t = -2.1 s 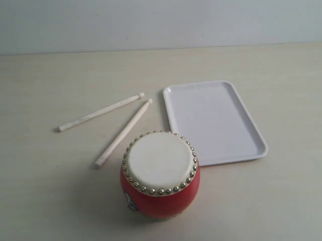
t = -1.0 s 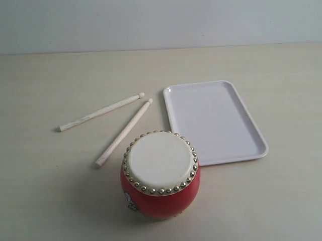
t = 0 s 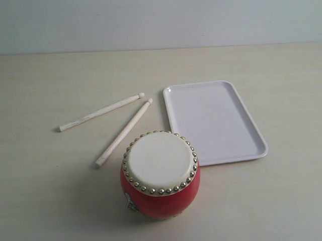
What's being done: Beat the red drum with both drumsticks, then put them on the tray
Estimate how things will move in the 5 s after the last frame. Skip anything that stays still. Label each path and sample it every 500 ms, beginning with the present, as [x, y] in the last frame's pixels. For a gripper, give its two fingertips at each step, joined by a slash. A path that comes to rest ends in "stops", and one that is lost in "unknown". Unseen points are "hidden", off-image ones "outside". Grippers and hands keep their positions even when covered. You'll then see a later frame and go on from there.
robot's left gripper: outside outside outside [53, 95]/[60, 99] [64, 93]/[71, 101] [75, 96]/[85, 106] [84, 107]/[94, 117] [89, 110]/[98, 122] [82, 109]/[91, 121] [78, 107]/[88, 121] [77, 113]/[87, 124]

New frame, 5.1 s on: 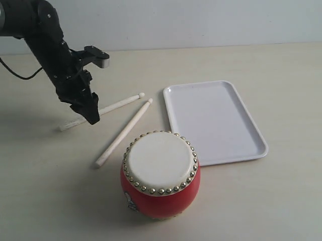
robot's left gripper: [84, 111]/[94, 122] [67, 107]/[78, 120] [73, 119]/[82, 130] [50, 86]/[57, 88] outside outside outside outside outside outside outside
robot's right gripper: outside outside outside outside [219, 55]/[219, 55] [116, 120]/[116, 120] [86, 124]/[87, 124] [90, 125]/[95, 127] [101, 124]/[120, 128] [120, 112]/[136, 117] [122, 115]/[137, 120]

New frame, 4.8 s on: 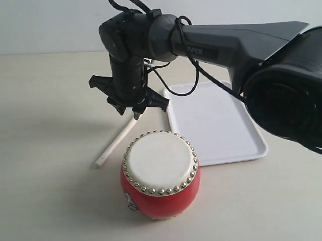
plain wooden drumstick: [124, 133] [124, 133] [126, 134] [123, 129] [128, 134] [123, 130] [125, 132] [131, 132] [135, 132] stops
robot's right gripper: [123, 111]/[138, 116] [125, 117]/[140, 122] [128, 121]/[135, 123] [118, 115]/[126, 115] [121, 122]/[128, 121] [114, 110]/[121, 109] [114, 113]/[124, 111] [115, 107]/[130, 103] [117, 112]/[131, 107] [128, 128]/[142, 122] [126, 137]/[140, 131]

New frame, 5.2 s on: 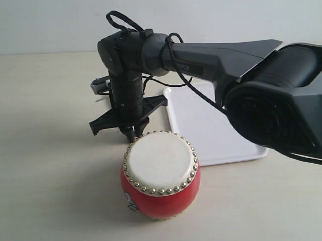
scuffed wooden drumstick: hidden hidden hidden [23, 98] [35, 147] [37, 145] [54, 160] [78, 186] [80, 175] [75, 189] [46, 134]
plain wooden drumstick: [136, 132] [122, 95] [123, 29] [222, 128] [246, 182] [239, 176] [247, 172] [253, 139] [262, 107] [289, 90] [260, 127]
robot's left gripper: outside outside outside outside outside outside outside [23, 199]/[26, 210] outside [32, 210]/[34, 222] [2, 163]/[6, 176]
robot's right gripper: [131, 138]/[138, 135] [127, 117]/[135, 114] [130, 52]/[139, 49] [292, 202]/[301, 194] outside/[296, 232] outside/[283, 232] [275, 198]/[281, 187] [276, 200]/[283, 190] [263, 197]/[270, 188] [298, 150]/[305, 140] [256, 203]/[263, 194]

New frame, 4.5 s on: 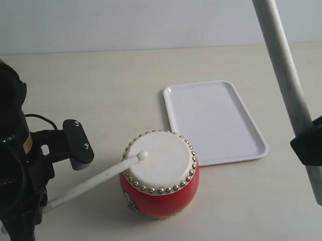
scuffed wooden drumstick: [74, 192] [44, 129] [15, 71] [14, 66] [14, 62] [14, 65] [15, 73] [19, 81] [48, 85] [51, 79] [79, 80]
plain wooden drumstick: [292, 90] [258, 129] [227, 167] [230, 182] [233, 197] [233, 176] [232, 137] [231, 103] [225, 112] [224, 116] [221, 120]
robot's left gripper: [32, 210]/[33, 222] outside/[1, 173] outside [34, 214]/[36, 225] [7, 156]/[12, 168] outside outside [4, 142]/[14, 149] [32, 134]/[42, 140] [34, 133]/[44, 139] [72, 152]/[81, 157]
robot's right gripper: [299, 150]/[306, 140] [256, 214]/[263, 204] [249, 202]/[256, 193] [299, 167]/[306, 157] [262, 229]/[269, 220] [265, 218]/[271, 209] [271, 135]/[280, 132] [235, 123]/[242, 122] [230, 132]/[237, 131] [228, 132]/[240, 130] [220, 92]/[233, 91]

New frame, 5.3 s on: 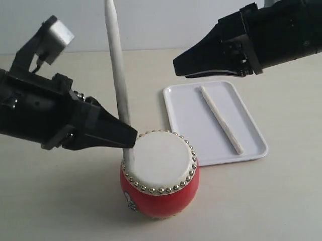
scuffed wooden drumstick: [119, 80] [134, 82] [155, 71] [207, 34] [216, 60] [210, 108] [207, 117] [196, 122] [192, 123] stops
robot's left gripper: [126, 135]/[133, 135] [147, 139]/[153, 139] [148, 138]/[153, 138] [137, 107]/[148, 103] [57, 88]/[57, 88] [12, 105]/[12, 105] [7, 107]/[7, 107] [7, 107]/[7, 107] outside stops
robot's right gripper: [176, 71]/[186, 74] [123, 83]/[140, 87] [119, 91]/[128, 92] [149, 37]/[155, 39] [227, 97]/[234, 95] [204, 115]/[211, 114] [199, 123]/[206, 122] [199, 123]/[210, 121] [270, 49]/[271, 49] [315, 47]/[315, 46] [317, 45]/[318, 45]

